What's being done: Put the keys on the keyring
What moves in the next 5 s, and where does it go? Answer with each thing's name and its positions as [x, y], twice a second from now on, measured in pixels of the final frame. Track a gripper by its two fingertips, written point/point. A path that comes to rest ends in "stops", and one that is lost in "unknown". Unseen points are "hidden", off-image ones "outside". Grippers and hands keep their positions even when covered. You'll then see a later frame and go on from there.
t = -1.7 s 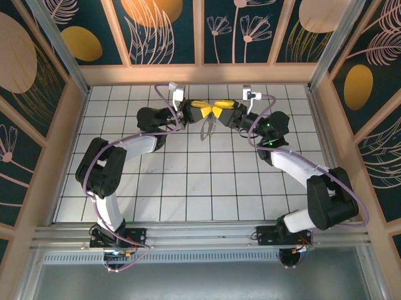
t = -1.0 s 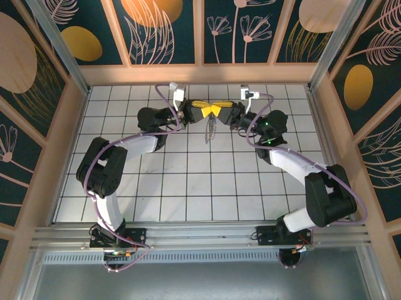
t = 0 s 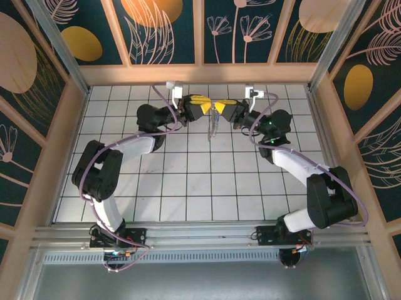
large metal keyring with small rings: [213, 124] [215, 126] [215, 129] [215, 130] [214, 130] [213, 130] [212, 131] [213, 134] [212, 127] [212, 126] [212, 124]
key with blue tag: [217, 116] [219, 119] [219, 122] [219, 124] [218, 124] [217, 124] [217, 124] [218, 125] [216, 120] [216, 117] [216, 114]
robot's left gripper: [210, 101]/[210, 104] [210, 99]/[211, 104] [212, 107]/[212, 112] [212, 112]/[212, 117] [213, 112]/[212, 117] [214, 112]/[213, 115] [213, 114]/[213, 115] [214, 117]/[214, 117] [213, 109]/[213, 109] [213, 106]/[213, 106] [212, 105]/[212, 105]
robot's right gripper: [217, 103]/[217, 103] [217, 109]/[217, 109] [219, 110]/[219, 110] [218, 112]/[218, 112] [216, 113]/[216, 113] [215, 112]/[215, 112] [215, 113]/[215, 113] [216, 112]/[217, 108] [219, 117]/[221, 113] stops

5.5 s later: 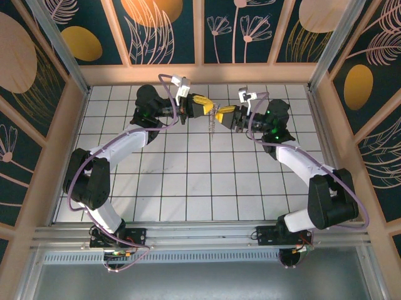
robot's right gripper: [216, 114]/[217, 112] [216, 115]/[216, 115] [215, 115]/[222, 109] [213, 113]/[222, 108] [215, 111]/[222, 108] [216, 113]/[216, 113] [211, 116]/[211, 116] [209, 119]/[210, 119] [210, 120]/[216, 114] [226, 111]/[232, 105] [220, 111]/[224, 105]

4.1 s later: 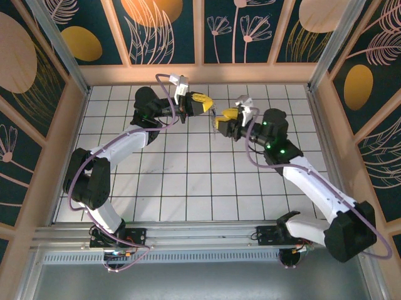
large metal keyring with small rings: [213, 123] [213, 123] [214, 123] [215, 122] [218, 119] [222, 112] [220, 114] [209, 117] [208, 120] stops
key with blue tag: [214, 112] [214, 113] [214, 114] [215, 115] [221, 113] [225, 105] [222, 108] [214, 112] [213, 113] [210, 114] [209, 115]
robot's left gripper: [212, 102]/[212, 102] [212, 102]/[212, 102] [213, 103]/[213, 103] [213, 103]/[213, 103] [212, 100]/[213, 103] [212, 93]/[213, 100] [205, 98]/[206, 104] [205, 97]/[206, 103] [207, 100]/[207, 105] [207, 102]/[206, 105] [205, 104]/[205, 104]
robot's right gripper: [216, 119]/[222, 113] [224, 112]/[228, 106] [219, 111]/[223, 105] [215, 108]/[215, 107] [218, 107]/[218, 107] [225, 95]/[225, 95] [222, 100]/[222, 100] [213, 104]/[213, 104] [211, 104]/[211, 104] [209, 106]/[209, 106] [208, 106]/[208, 106]

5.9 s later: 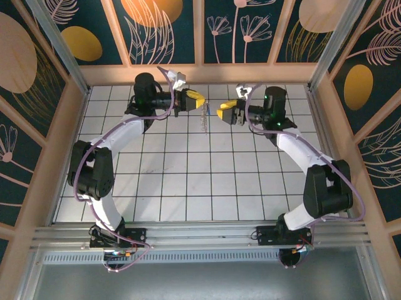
large metal keyring with small rings: [204, 118] [205, 117] [204, 118] [202, 117] [200, 116] [200, 115] [204, 113] [203, 115] [206, 115] [208, 114] [212, 113]
robot's left gripper: [204, 99]/[204, 99] [203, 100]/[203, 100] [204, 99]/[204, 99] [203, 97]/[203, 97] [203, 96]/[203, 96] [204, 94]/[204, 94] [203, 93]/[203, 93] [207, 95]/[207, 95] [208, 96]/[208, 96] [209, 96]/[209, 96] [209, 90]/[211, 99]
robot's right gripper: [218, 111]/[221, 107] [209, 112]/[216, 107] [207, 109]/[214, 104] [206, 108]/[206, 108] [203, 110]/[203, 110] [210, 115]/[216, 110] [228, 101]/[233, 97] [215, 98]/[218, 93] [213, 97]/[214, 95] stops

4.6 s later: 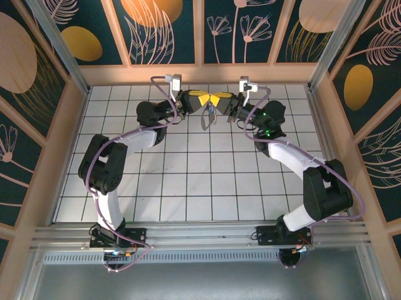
large metal keyring with small rings: [209, 114] [213, 113] [216, 115] [217, 114] [217, 111] [217, 109] [213, 111] [207, 113] stops
key with blue tag: [211, 109] [217, 107] [221, 108] [221, 107] [221, 105] [220, 103] [216, 104] [211, 107] stops
robot's left gripper: [209, 96]/[209, 96] [207, 87]/[211, 99] [191, 76]/[204, 86] [180, 75]/[198, 84] [185, 78]/[202, 89] [198, 90]/[200, 94] [202, 93]/[202, 98] [203, 92]/[202, 96] [206, 93]/[205, 97] [209, 95]/[208, 98] [209, 96]/[209, 96]
robot's right gripper: [212, 96]/[212, 96] [217, 96]/[217, 96] [223, 96]/[223, 96] [223, 91]/[223, 91] [223, 90]/[223, 90] [220, 91]/[220, 91] [213, 94]/[213, 94] stops

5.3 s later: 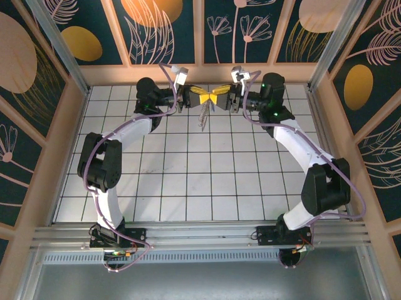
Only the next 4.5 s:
large metal keyring with small rings: [204, 114] [205, 112] [205, 111] [203, 112] [198, 110] [192, 102] [197, 107] [207, 108] [210, 110] [207, 112]
key with blue tag: [212, 106] [211, 103] [210, 100] [209, 97] [208, 96] [206, 96] [208, 97] [210, 100] stops
robot's right gripper: [211, 96]/[213, 92] [221, 105]/[226, 101] [209, 106]/[217, 101] [208, 99]/[212, 96] [205, 101]/[206, 101] [201, 102]/[201, 102] [210, 109]/[214, 105] [224, 101]/[228, 98] [219, 92]/[223, 89] [214, 91]/[217, 88]

